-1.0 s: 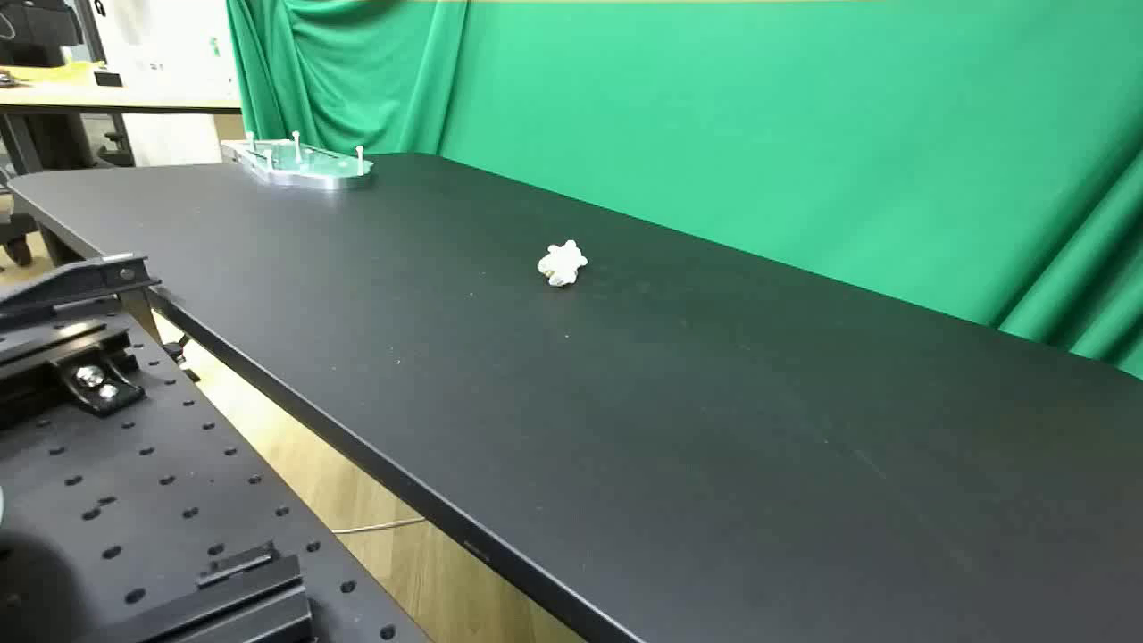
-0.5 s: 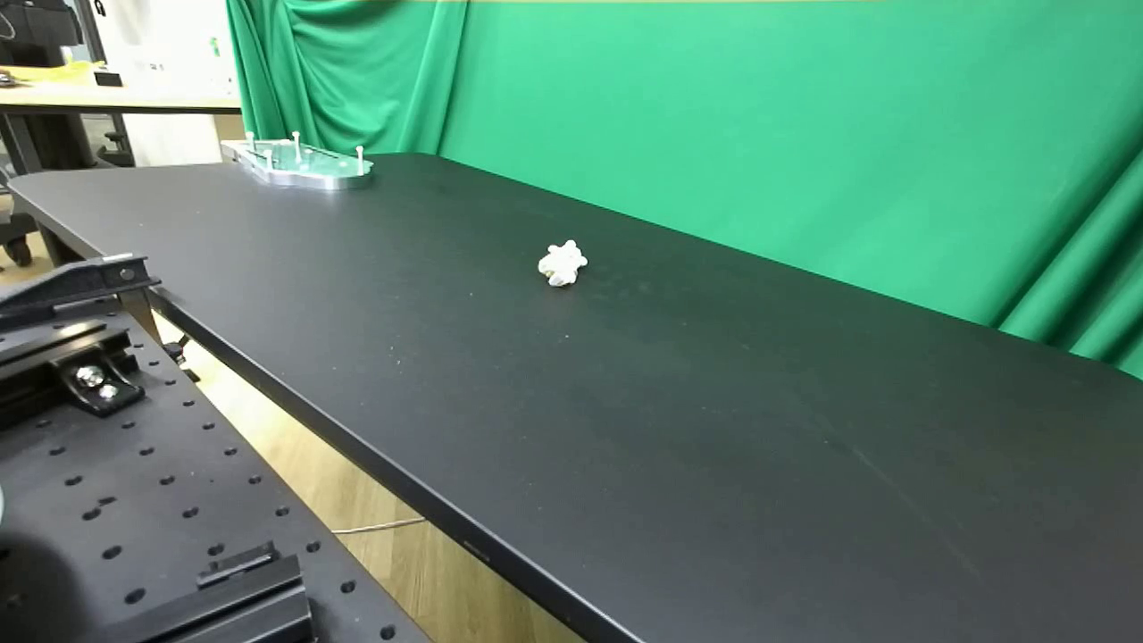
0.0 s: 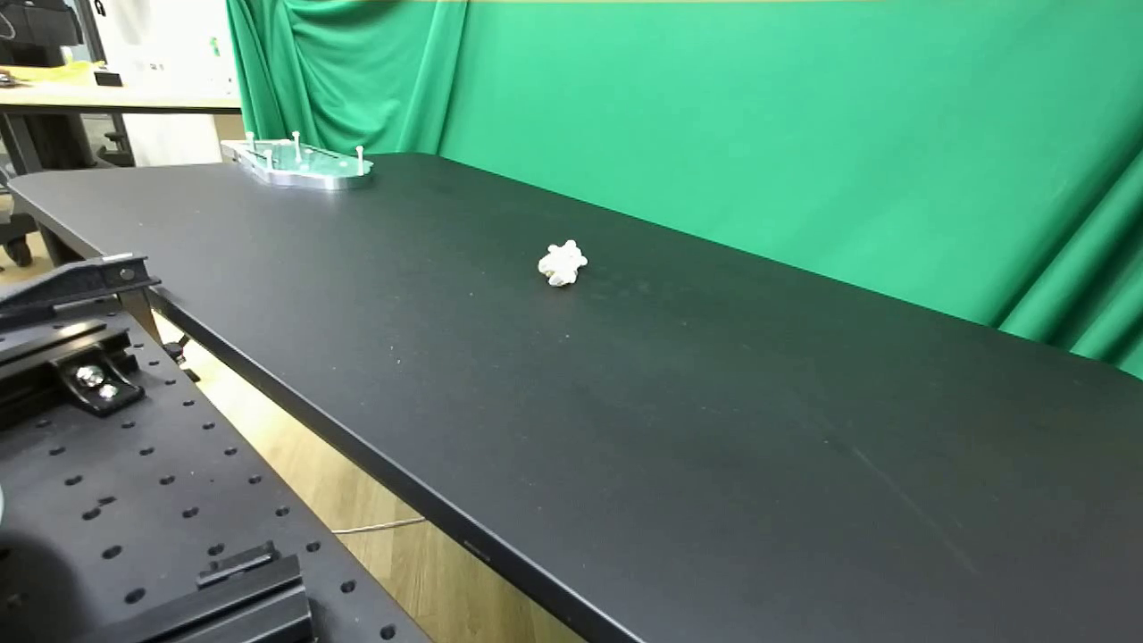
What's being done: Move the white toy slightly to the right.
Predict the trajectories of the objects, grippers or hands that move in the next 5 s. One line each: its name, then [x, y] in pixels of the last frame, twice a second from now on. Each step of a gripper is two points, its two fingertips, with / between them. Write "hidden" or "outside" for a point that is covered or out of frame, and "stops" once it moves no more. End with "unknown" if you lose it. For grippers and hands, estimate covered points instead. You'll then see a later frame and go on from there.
white plush toy: [563, 263] [563, 263] [563, 263] [563, 263] [563, 263] [563, 263] [563, 263] [563, 263] [567, 257] [582, 235] [604, 236]
robot gripper: outside outside outside [557, 43]/[647, 46] [542, 117]/[625, 128] [533, 181]/[610, 196] [531, 220]/[601, 235] [538, 246]/[592, 258] [548, 261]/[588, 270] [567, 243]/[597, 250] [590, 242]/[617, 249]

